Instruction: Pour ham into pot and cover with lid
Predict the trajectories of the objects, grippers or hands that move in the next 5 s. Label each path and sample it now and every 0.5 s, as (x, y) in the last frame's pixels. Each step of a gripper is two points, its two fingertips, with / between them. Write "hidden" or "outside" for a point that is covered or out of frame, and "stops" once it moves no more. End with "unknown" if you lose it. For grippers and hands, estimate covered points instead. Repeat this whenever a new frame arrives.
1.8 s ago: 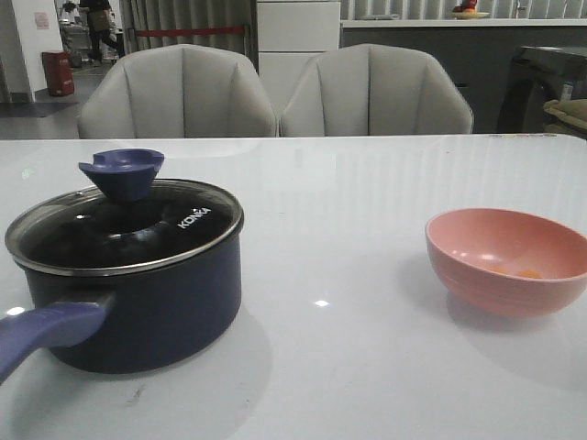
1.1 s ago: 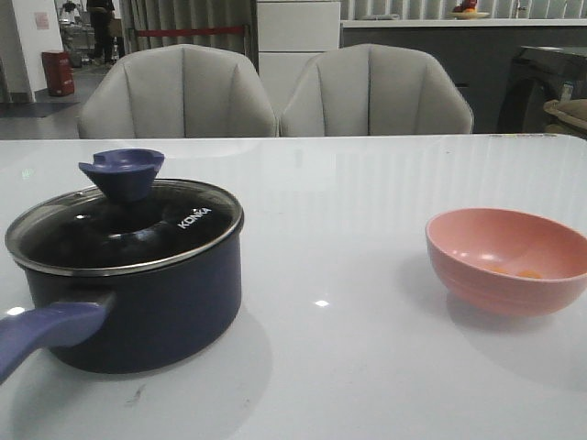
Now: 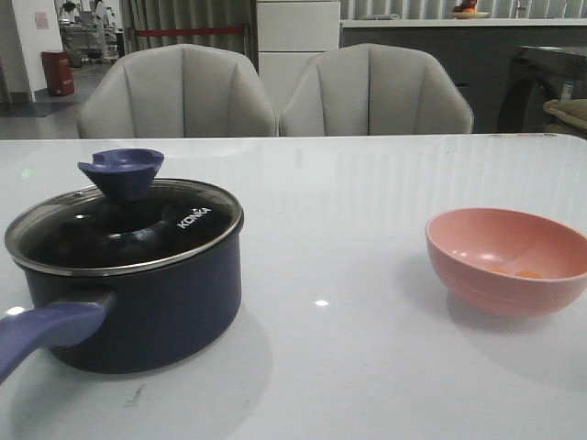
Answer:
glass lid with blue knob: (125, 220) (125, 220) (125, 220) (125, 220) (125, 220) (125, 220) (125, 220) (128, 221) (136, 194) (80, 174) (9, 156)
left gripper: outside outside (0, 73)/(16, 77) (43, 96)/(126, 97) (87, 146)/(182, 145) (91, 171)/(186, 171) (85, 188)/(182, 191) (97, 191)/(180, 193) (106, 165)/(184, 167) outside outside

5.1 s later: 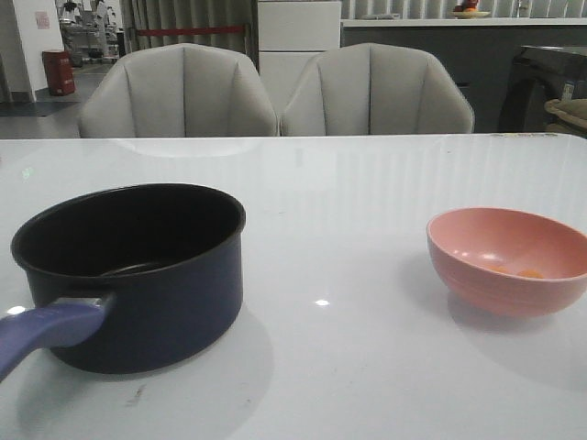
pink bowl: (509, 261) (509, 261) (509, 261) (509, 261) (509, 261) (509, 261) (509, 261) (509, 261) (509, 261) (505, 258) (465, 230)
orange ham slices: (514, 278) (514, 278) (514, 278) (514, 278) (514, 278) (514, 278) (514, 278) (514, 278) (514, 278) (507, 275) (457, 249)
right gripper: outside outside outside outside outside outside outside outside outside (552, 239)/(583, 246) (516, 236)/(542, 241)

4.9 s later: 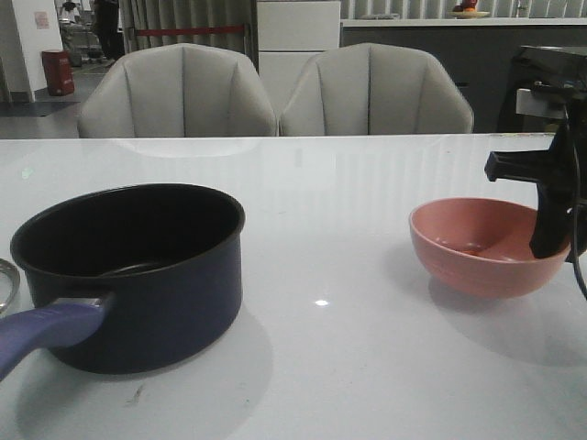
pink bowl: (490, 247) (373, 169) (256, 91) (141, 90) (125, 13) (108, 26) (98, 15) (167, 23) (218, 80) (415, 122) (463, 174)
orange ham slices: (481, 262) (365, 199) (250, 136) (144, 144) (135, 75) (135, 98) (140, 222) (142, 271) stops
right gripper: (540, 254)/(566, 258) (424, 169)/(451, 173) (308, 83)/(336, 88) (160, 78)/(182, 75) (156, 39)/(174, 39) (143, 64)/(161, 70) (136, 53)/(155, 60) (176, 19)/(197, 23) (275, 86)/(300, 88) (460, 122)/(487, 121) (498, 151)/(536, 151)

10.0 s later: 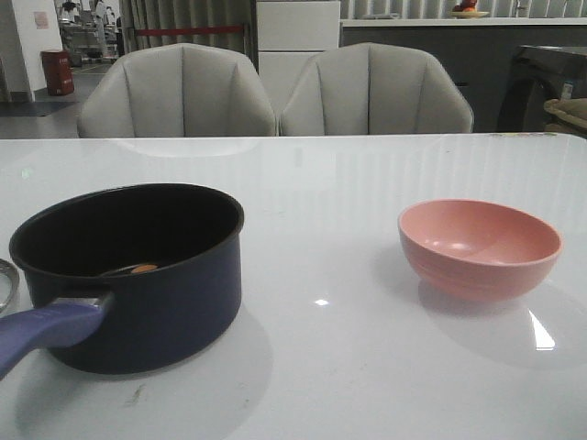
glass lid with blue knob: (5, 286) (5, 286) (3, 288) (50, 239) (98, 189) (119, 182) (122, 203) (124, 215) stops
left gripper: outside outside outside outside (80, 138)/(150, 148) (86, 151)/(155, 160) (95, 172)/(164, 180) (99, 183)/(168, 191) outside outside outside

